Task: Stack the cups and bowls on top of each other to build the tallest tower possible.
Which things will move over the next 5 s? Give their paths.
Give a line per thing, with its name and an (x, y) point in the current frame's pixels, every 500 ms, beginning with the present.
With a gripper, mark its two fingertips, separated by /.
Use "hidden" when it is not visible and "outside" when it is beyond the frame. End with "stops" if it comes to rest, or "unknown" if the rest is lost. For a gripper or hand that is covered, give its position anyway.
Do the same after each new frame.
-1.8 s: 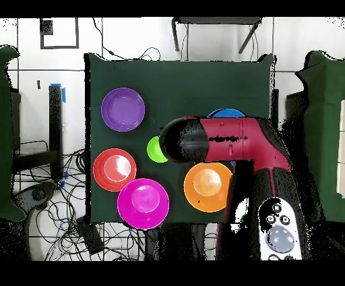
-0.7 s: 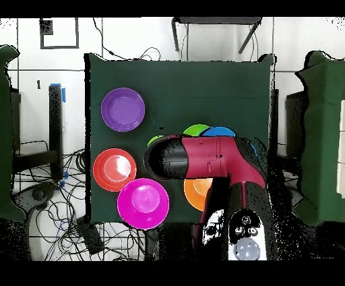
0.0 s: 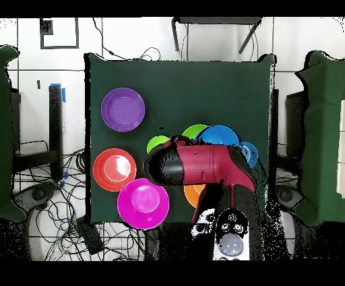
blue bowl: (219, 148) (216, 151) (216, 154) (219, 155) (215, 155) (213, 155) (216, 156) (216, 155) (216, 155) (213, 154) (209, 155)
gripper: (196, 140)/(196, 140) (192, 141)/(192, 141) (196, 144)/(196, 144) (198, 146)/(198, 146) (194, 147)/(194, 147) (193, 146)/(193, 146) (196, 145)/(196, 145) (195, 145)/(195, 145) (195, 144)/(195, 144) (194, 144)/(194, 144) (189, 146)/(189, 146)

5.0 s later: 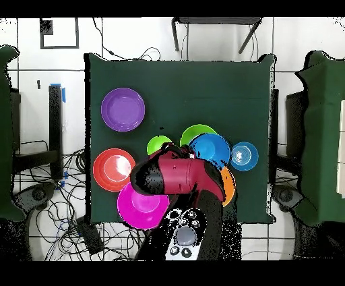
blue bowl: (209, 155) (210, 155) (212, 156) (215, 156) (216, 156) (212, 156) stops
gripper: (189, 146)/(189, 146) (190, 146)/(190, 146) (193, 146)/(193, 146) (195, 147)/(195, 147) (196, 147)/(196, 147) (191, 144)/(201, 148) (190, 143)/(201, 147) (189, 142)/(200, 146) (189, 140)/(199, 144) (188, 137)/(199, 141) (182, 134)/(194, 138)

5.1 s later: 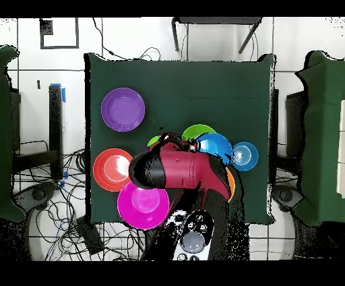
gripper: (182, 134)/(193, 138) (177, 134)/(188, 138) (165, 130)/(176, 135) (155, 130)/(165, 136) (155, 139)/(164, 146) (159, 148)/(168, 155) (160, 149)/(168, 156) (155, 139)/(163, 146) (141, 122)/(150, 129) (123, 110)/(132, 117) (106, 119)/(115, 126)

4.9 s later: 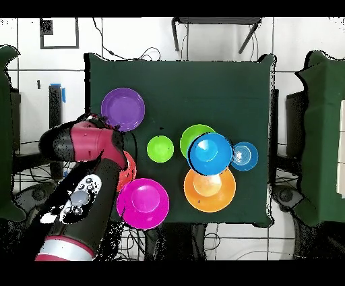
gripper: (108, 118)/(117, 124) (98, 125)/(107, 132) (102, 132)/(110, 139) (109, 137)/(116, 144) (104, 138)/(111, 145) (107, 141)/(115, 148) (114, 145)/(120, 152) (118, 143)/(124, 150) (115, 144)/(121, 152) (110, 146)/(116, 153) (108, 147)/(114, 155)

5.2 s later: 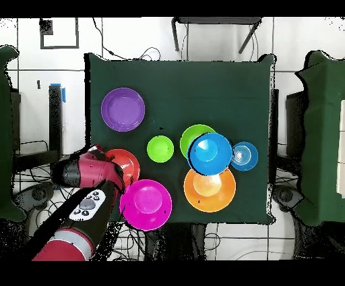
red bowl: (119, 171) (119, 171) (120, 172) (112, 183) (115, 182) (135, 164) (170, 153) (194, 153) (197, 153) (202, 154) (209, 154)
magenta bowl: (146, 205) (147, 206) (147, 206) (148, 210) stops
gripper: (108, 149)/(112, 154) (108, 152)/(109, 153) (106, 155)/(106, 156) (100, 166)/(100, 166) (102, 160)/(102, 160) (130, 140)/(130, 140) (173, 129)/(173, 129) (189, 129)/(189, 129) (188, 133)/(188, 133) (192, 134)/(192, 134) (197, 135)/(197, 135)

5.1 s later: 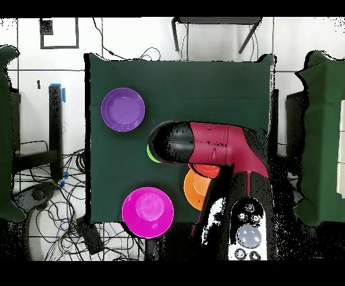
red bowl: (210, 153) (206, 152) (202, 151) (205, 151) (211, 151) (212, 152) (210, 155) (210, 157) stops
gripper: (197, 134)/(197, 134) (192, 133)/(192, 133) (188, 132)/(188, 132) (191, 133)/(191, 133) (197, 134)/(197, 134) (197, 134)/(197, 134) (195, 138)/(195, 138) (193, 142)/(193, 142) (192, 143)/(194, 144) (187, 141)/(198, 146) (187, 141)/(197, 146)

